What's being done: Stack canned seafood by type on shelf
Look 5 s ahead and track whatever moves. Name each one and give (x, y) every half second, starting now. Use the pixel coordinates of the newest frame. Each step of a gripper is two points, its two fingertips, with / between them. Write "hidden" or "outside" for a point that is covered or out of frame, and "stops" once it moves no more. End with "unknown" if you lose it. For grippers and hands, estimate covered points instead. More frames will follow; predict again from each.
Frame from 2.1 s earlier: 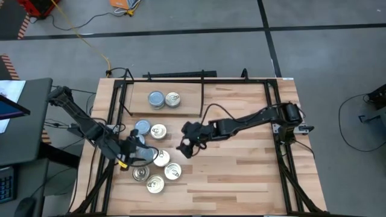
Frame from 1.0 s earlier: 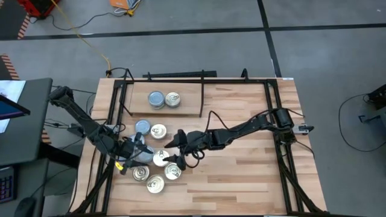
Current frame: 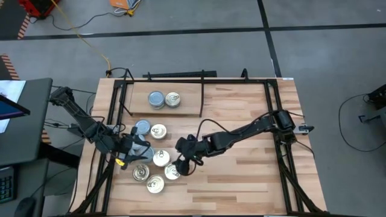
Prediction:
blue-label pull-tab can: (173, 172) (173, 172) (173, 172) (173, 172) (185, 166) (185, 166) (185, 166) (186, 166) (188, 162) (188, 149) (185, 140)
robot's left gripper: (151, 147)/(148, 158) (143, 146)/(139, 157) (143, 149)/(138, 159) (144, 149)/(140, 159) (144, 149)/(140, 159) (145, 149)/(141, 159) (148, 140)/(146, 151) stops
robot's right gripper: (173, 161)/(177, 150) (169, 163)/(175, 152) (177, 163)/(183, 152) (181, 166)/(187, 155) (197, 152)/(204, 142) (185, 170)/(191, 158) (182, 177)/(188, 164) (181, 174)/(188, 162) (185, 171)/(192, 160) (185, 158)/(194, 149) (184, 147)/(194, 140)

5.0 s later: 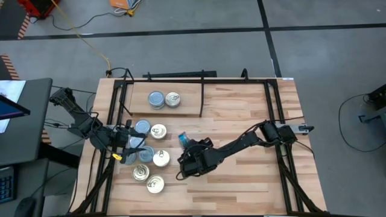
blue-label pull-tab can: (185, 140) (182, 136) (180, 134) (179, 135) (176, 125) (172, 108) (172, 97) stops
robot's left gripper: (148, 138)/(146, 149) (147, 140)/(146, 151) (147, 145)/(144, 156) (146, 148)/(142, 159) (147, 146)/(143, 157) (151, 147)/(147, 158) (146, 138)/(143, 149) stops
robot's right gripper: (184, 147)/(194, 140) (181, 142)/(190, 133) (179, 136)/(188, 128) (181, 138)/(185, 131) (178, 134)/(182, 126) (177, 104)/(180, 97) (175, 98)/(176, 90) (175, 96)/(176, 88) (175, 94)/(176, 86) (174, 99)/(174, 89) (179, 104)/(178, 92)

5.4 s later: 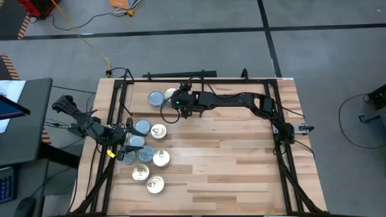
pink and blue pull-tab can: (161, 159) (161, 159) (161, 159) (168, 159) (174, 159) stops
robot's left gripper: (147, 137)/(144, 148) (148, 134)/(147, 144) (149, 138)/(148, 148) (149, 139)/(148, 149) (149, 139)/(148, 149) (149, 142)/(146, 152) (150, 137)/(148, 147) (150, 137)/(149, 147) (155, 145)/(152, 155) stops
robot's right gripper: (181, 102)/(181, 90) (173, 133)/(175, 121) (164, 161)/(167, 148) (176, 159)/(180, 147) (192, 148)/(197, 137) (181, 165)/(187, 153) (166, 162)/(174, 150) (169, 162)/(177, 150) (187, 147)/(195, 137) (199, 131)/(205, 120) (204, 121)/(211, 111)

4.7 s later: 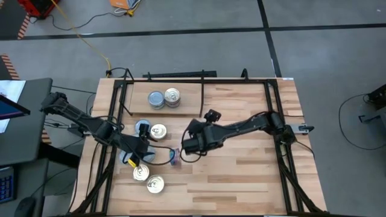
pink and blue pull-tab can: (175, 157) (175, 157) (175, 157) (175, 157) (175, 157) hidden hidden hidden hidden (173, 120) (174, 97)
robot's left gripper: (158, 142)/(155, 153) (158, 142)/(155, 153) (162, 139)/(158, 149) (164, 145)/(159, 154) (175, 153)/(168, 160) (179, 155)/(169, 163) (181, 158)/(169, 164) (181, 155)/(168, 158) (177, 148)/(170, 151) (170, 106)/(168, 112) (173, 87)/(171, 94)
robot's right gripper: (200, 124)/(206, 114) (206, 121)/(214, 112) (199, 134)/(204, 122) (192, 132)/(197, 118) (199, 134)/(203, 120) (202, 132)/(207, 118) (202, 129)/(207, 115) (202, 130)/(206, 116) (203, 129)/(208, 116) (207, 125)/(215, 112) (199, 130)/(201, 117)

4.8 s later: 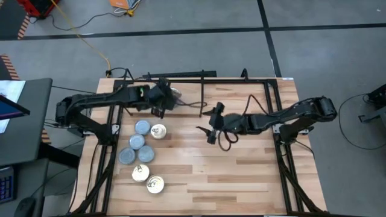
robot's left gripper: (171, 90)/(169, 97) (174, 89)/(172, 95) (173, 84)/(171, 90) (169, 87)/(166, 96) (168, 85)/(165, 95) (166, 86)/(163, 96) (165, 104)/(162, 115) (165, 131)/(166, 142) (165, 136)/(165, 143) (162, 138)/(163, 140) (163, 139)/(164, 139)
robot's right gripper: (197, 127)/(201, 114) (207, 122)/(210, 110) (213, 118)/(216, 105) (214, 111)/(217, 97) (214, 111)/(217, 97) (214, 110)/(217, 97) (213, 109)/(217, 95) (216, 101)/(220, 87) (222, 102)/(226, 88) (224, 106)/(228, 91) (225, 105)/(228, 90)

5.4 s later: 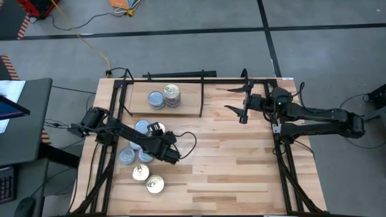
blue-label pull-tab can: (157, 130) (157, 130) (160, 133) (163, 135) hidden (169, 138) stops
robot's left gripper: (161, 132)/(163, 137) (159, 133)/(161, 138) (161, 138)/(161, 138) (162, 144)/(162, 144) (178, 144)/(179, 146) (184, 128)/(182, 138) (182, 129)/(179, 139) (179, 130)/(176, 140) (177, 130)/(175, 141) (173, 134)/(167, 147) (169, 135)/(166, 141)
robot's right gripper: (225, 104)/(227, 90) (225, 105)/(227, 90) (224, 104)/(227, 89) (224, 104)/(227, 89) (225, 103)/(228, 88) (227, 93)/(232, 80) (228, 92)/(232, 80) (230, 86)/(235, 74) stops

